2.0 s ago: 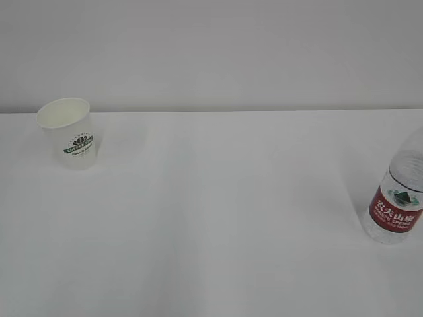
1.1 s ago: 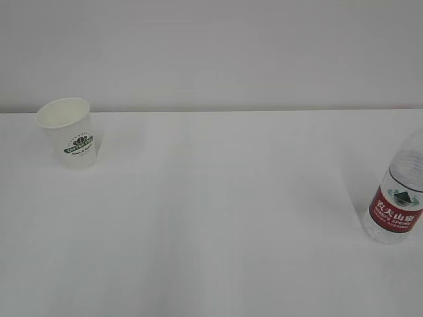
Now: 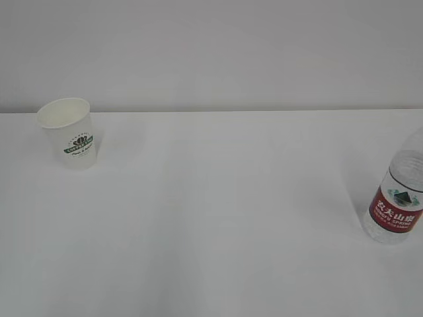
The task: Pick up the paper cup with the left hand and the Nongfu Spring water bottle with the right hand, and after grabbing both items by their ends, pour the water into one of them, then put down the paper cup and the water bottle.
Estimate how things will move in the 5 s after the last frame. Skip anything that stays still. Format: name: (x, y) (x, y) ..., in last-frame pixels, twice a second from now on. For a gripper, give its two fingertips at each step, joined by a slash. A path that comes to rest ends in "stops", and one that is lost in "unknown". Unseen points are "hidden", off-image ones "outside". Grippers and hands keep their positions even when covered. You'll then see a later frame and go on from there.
robot's left gripper: outside outside outside outside outside outside outside outside outside/(3, 194) outside/(27, 240) (2, 236)/(32, 240)
robot's right gripper: outside outside outside outside outside outside outside outside outside outside (422, 157)/outside

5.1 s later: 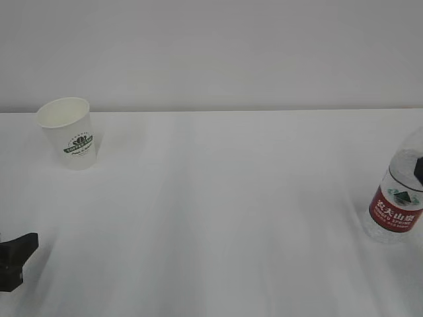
robot's left gripper: (2, 236)/(33, 240) (9, 237)/(38, 242) (15, 238)/(43, 244) (34, 238)/(60, 248) (33, 238)/(59, 247) (40, 241)/(63, 250) (41, 241)/(63, 251) (39, 241)/(64, 251) (36, 240)/(67, 252) (32, 239)/(65, 249) (32, 239)/(64, 248)
robot's right gripper: (420, 168)/outside outside (411, 211)/outside (399, 221)/outside (400, 223)/outside (404, 200)/outside (396, 203)/outside (386, 214)/outside (397, 210)/outside (400, 209)/outside (392, 213)/outside

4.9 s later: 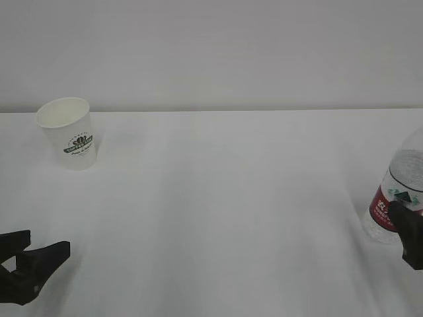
clear water bottle with red label: (405, 185) (405, 185) (405, 185) (405, 185) (404, 184) (403, 182) (402, 177) (404, 166) (409, 157) (414, 149) (413, 150)
robot's left gripper: (32, 239)/(64, 248) (31, 239)/(64, 248) (31, 239)/(63, 247) (30, 239)/(63, 247) (29, 239)/(62, 246) (29, 239)/(61, 246) (30, 239)/(61, 246) (30, 239)/(61, 246) (24, 237)/(56, 243) (21, 201)/(59, 206) (21, 167)/(60, 170)
robot's right gripper: (394, 212)/outside (391, 232)/outside (388, 211)/outside (384, 202)/outside (375, 191)/(418, 188) (376, 186)/(412, 182) (369, 187)/(401, 182) (376, 163)/(409, 158) (390, 146)/outside stops

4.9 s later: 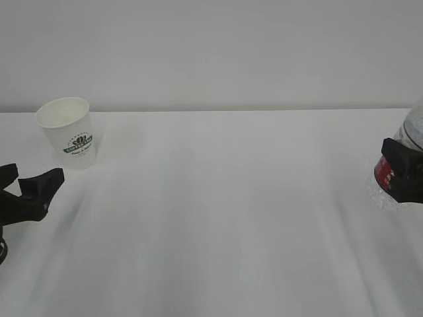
robot's left gripper: (20, 171)/(59, 174) (23, 158)/(60, 161) (26, 161)/(58, 164) (27, 159)/(58, 161) (22, 157)/(53, 159) (26, 147)/(60, 152) (36, 162)/(68, 166) (39, 154)/(70, 157) (51, 146)/(81, 149) (55, 153)/(84, 155) (63, 152)/(93, 155)

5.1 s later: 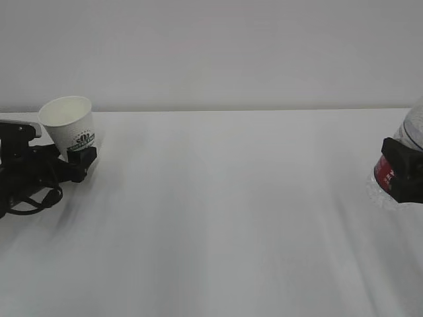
white paper cup with green logo: (71, 131) (69, 130) (74, 129) (70, 125) (58, 122) (39, 120) (26, 133) (17, 154) (22, 187) (42, 197) (62, 203)
clear water bottle with red label: (413, 150) (413, 150) (413, 150) (411, 150) (410, 150) (408, 150) (406, 149) (405, 149) (406, 147) (402, 149) (399, 149)
robot's left gripper: (64, 149)/(94, 151) (67, 145)/(94, 147) (78, 146)/(99, 149) (73, 140)/(95, 144) (61, 141)/(85, 145) (42, 138)/(68, 142) (30, 154)/(58, 158) (22, 170)/(50, 175) (31, 204)/(57, 212) (50, 213)/(73, 227) (74, 215)/(91, 237)
robot's right gripper: (388, 147)/(422, 141) (388, 147)/(422, 141) (388, 147)/(422, 141) (385, 149)/(420, 142) (383, 150)/(418, 142) (383, 150)/(417, 142) (376, 152)/(410, 143) (373, 154)/(407, 144) (377, 151)/(411, 140) (369, 156)/(402, 144) (366, 158)/(399, 144)

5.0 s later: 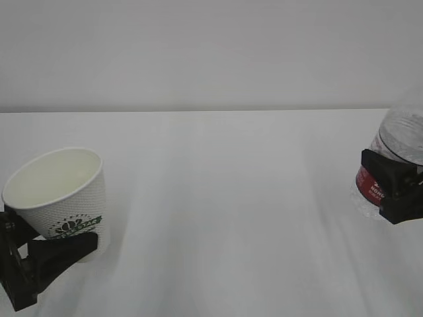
white paper cup with green logo: (62, 203) (77, 215) (98, 223) (134, 196) (178, 196) (212, 214) (218, 220) (219, 222) (220, 230) (221, 231) (221, 237)
clear water bottle with red label: (399, 149) (399, 149) (397, 149) (397, 149) (397, 149) (396, 148) (393, 147) (382, 140) (365, 131) (333, 129) (321, 107)
robot's left gripper: (74, 215)/(91, 237) (92, 227)/(106, 252) (112, 235)/(123, 265) (152, 199)/(162, 231) (195, 207)/(205, 242) (220, 220)/(230, 255) (222, 229)/(231, 265) (223, 231)/(233, 267) (225, 239)/(232, 277) (225, 239)/(232, 278) (225, 245)/(231, 285)
robot's right gripper: (366, 158)/(399, 144) (366, 158)/(399, 144) (363, 159)/(395, 145) (363, 159)/(395, 145) (363, 159)/(395, 145) (363, 159)/(395, 145) (357, 163)/(389, 147) (343, 162)/(373, 144) (327, 155)/(354, 134) (297, 160)/(319, 135) (285, 143)/(305, 114)

